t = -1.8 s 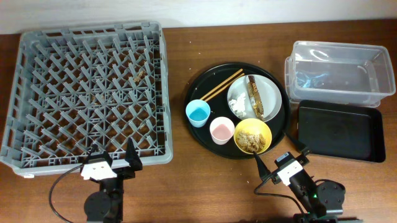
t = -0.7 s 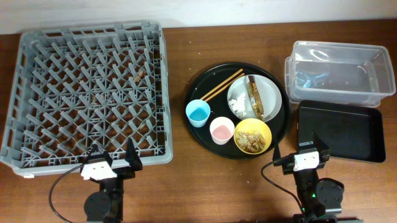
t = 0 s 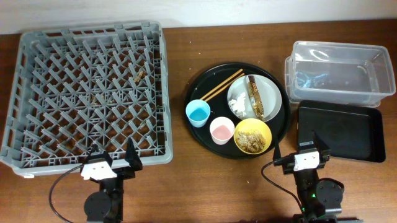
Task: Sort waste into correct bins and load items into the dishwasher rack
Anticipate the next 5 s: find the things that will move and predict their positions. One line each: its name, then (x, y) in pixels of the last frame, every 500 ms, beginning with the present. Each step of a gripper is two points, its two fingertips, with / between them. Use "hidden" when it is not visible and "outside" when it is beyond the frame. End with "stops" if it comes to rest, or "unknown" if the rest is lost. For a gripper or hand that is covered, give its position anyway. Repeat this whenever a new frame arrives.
gold snack wrapper: (255, 97) (255, 97) (255, 97) (255, 97) (255, 97) (257, 97) (302, 86) (321, 81) stops
crumpled white tissue: (238, 106) (238, 106) (238, 106) (238, 106) (238, 106) (240, 106) (240, 106) (247, 107) (300, 97) (334, 91) (334, 91)
blue cup: (198, 113) (198, 113) (198, 113) (198, 113) (198, 113) (198, 113) (198, 113) (198, 113) (198, 113) (198, 113) (198, 96)
robot's left gripper: (97, 144)/(129, 138) (97, 144)/(129, 138) (97, 144)/(129, 138) (97, 144)/(129, 138) (102, 140)/(134, 137) (126, 107)/(156, 105) (127, 109)/(157, 106) (127, 111)/(157, 109) (127, 112)/(157, 109) (138, 108)/(165, 109) (138, 110)/(165, 110)
robot's right gripper: (277, 138)/(311, 131) (277, 138)/(311, 131) (277, 138)/(311, 131) (277, 138)/(311, 131) (269, 141)/(302, 130) (255, 96)/(269, 97) (321, 69)/(336, 79) (227, 101)/(236, 100) (324, 60)/(331, 64) (227, 112)/(238, 110) (208, 104)/(209, 104)

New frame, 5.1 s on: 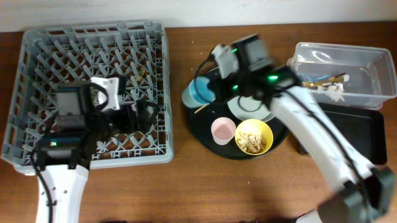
blue cup: (198, 92) (172, 110) (121, 119) (82, 127) (86, 131) stops
pink cup: (223, 131) (223, 131) (223, 131) (223, 131) (222, 128) (211, 114) (173, 101) (133, 116) (111, 125) (115, 125) (115, 125)
yellow bowl: (253, 136) (253, 136) (253, 136) (253, 136) (253, 136) (253, 136) (253, 136) (253, 136) (253, 136) (255, 136) (259, 129)
food scraps: (251, 142) (251, 142) (251, 142) (251, 142) (251, 142) (251, 142) (251, 142) (251, 142) (251, 142) (253, 142) (259, 134)
robot's left gripper: (131, 109)/(158, 107) (166, 113)/(165, 123) (137, 105)/(147, 105) (73, 140)/(88, 125) (93, 114)/(120, 102) (144, 91)/(160, 89) (181, 98)/(180, 101) (104, 117)/(123, 109) (100, 127)/(124, 115) (114, 99)/(141, 92) (115, 99)/(142, 93)
robot's right gripper: (209, 86)/(209, 86) (180, 96)/(180, 96) (216, 82)/(225, 78) (228, 86)/(241, 83) (219, 119)/(236, 116) (222, 98)/(222, 98) (192, 89)/(192, 89) (235, 89)/(253, 87) (238, 94)/(258, 93) (233, 143)/(243, 141) (241, 127)/(241, 127)

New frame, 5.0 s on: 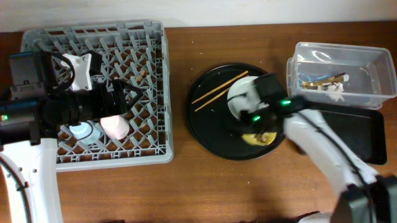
yellow bowl: (259, 129) (326, 114) (334, 118) (324, 116) (270, 123) (236, 129) (231, 133) (231, 133) (233, 132) (234, 132) (239, 131)
food scraps: (259, 134) (331, 134) (334, 141) (331, 140) stops
robot's left gripper: (115, 99)/(142, 93) (99, 102)/(130, 94) (99, 102)/(130, 94) (98, 102)/(130, 94) (98, 102)/(130, 94) (99, 102)/(130, 95) (175, 76)/(204, 82) (201, 82)/(212, 89) (209, 90)/(213, 93) (208, 84)/(213, 89) (212, 92)/(212, 92)
robot's right gripper: (241, 127)/(241, 127) (322, 105)/(322, 105) (335, 110)/(335, 110) (323, 109)/(323, 109) (251, 123)/(251, 123) (210, 137)/(227, 126) (256, 115)/(281, 121) (255, 115)/(280, 122) stops

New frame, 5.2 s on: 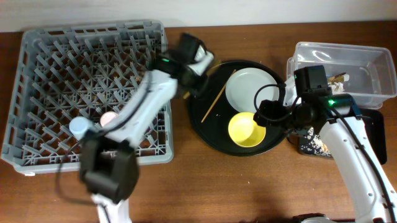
yellow bowl: (247, 129) (247, 129) (247, 129) (247, 129) (248, 129) (249, 129) (249, 129) (249, 129) (249, 129) (249, 129) (172, 89)
wooden chopstick: (202, 80) (157, 71) (162, 78) (162, 78) (162, 78) (162, 78) (162, 79) (158, 84) (155, 89) stops
wooden chopstick: (218, 96) (218, 96) (218, 96) (218, 96) (212, 86) (186, 73) (162, 79) (160, 85) (157, 89) stops
robot's left gripper: (199, 84)/(199, 84) (152, 72)/(152, 72) (156, 89)/(170, 88) (200, 91)/(214, 97) (207, 105)/(207, 105) (153, 77)/(153, 77) (152, 94)/(164, 93) (158, 103)/(158, 103) (144, 108)/(170, 106) (221, 110)/(236, 116) (153, 88)/(153, 88)
robot's right gripper: (255, 118)/(280, 125) (255, 118)/(280, 125) (255, 118)/(280, 125) (255, 118)/(280, 125) (254, 118)/(280, 125) (254, 118)/(280, 125) (254, 118)/(280, 125) (254, 118)/(280, 125) (254, 118)/(280, 125) (288, 116)/(312, 131) (291, 119)/(317, 135)

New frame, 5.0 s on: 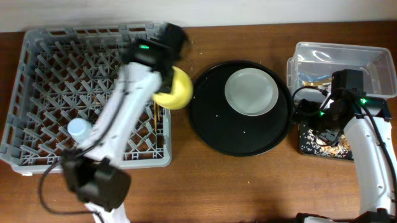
yellow bowl: (172, 89) (65, 77) (99, 92) (104, 92) (104, 92) (103, 92) (101, 92) hidden (102, 91) stops
light grey plate: (251, 92) (251, 92) (251, 92) (251, 92) (177, 80) (111, 70) (105, 76) (114, 88) stops
robot's left gripper: (153, 88)/(153, 88) (56, 81)/(56, 81) (90, 89)/(109, 95) (220, 93)/(235, 97) (133, 57)/(133, 57) (102, 70)/(102, 70) (94, 68)/(94, 68) (112, 76)/(144, 81) (81, 116)/(127, 118) (79, 144)/(124, 147) (79, 144)/(124, 147)
robot's right gripper: (291, 119)/(317, 135) (291, 118)/(317, 134) (291, 118)/(317, 134) (291, 119)/(317, 135) (291, 118)/(317, 135) (291, 118)/(317, 134) (291, 118)/(317, 134) (287, 119)/(309, 130) (276, 144)/(308, 133) (266, 150)/(298, 136) (263, 144)/(294, 131)

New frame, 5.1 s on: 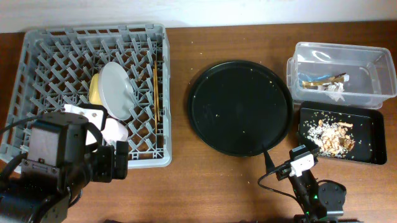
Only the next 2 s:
robot's left gripper: (79, 144)/(124, 147) (67, 109)/(113, 106) (99, 133)/(136, 135) (107, 140)/(141, 142) (107, 140)/(141, 142)

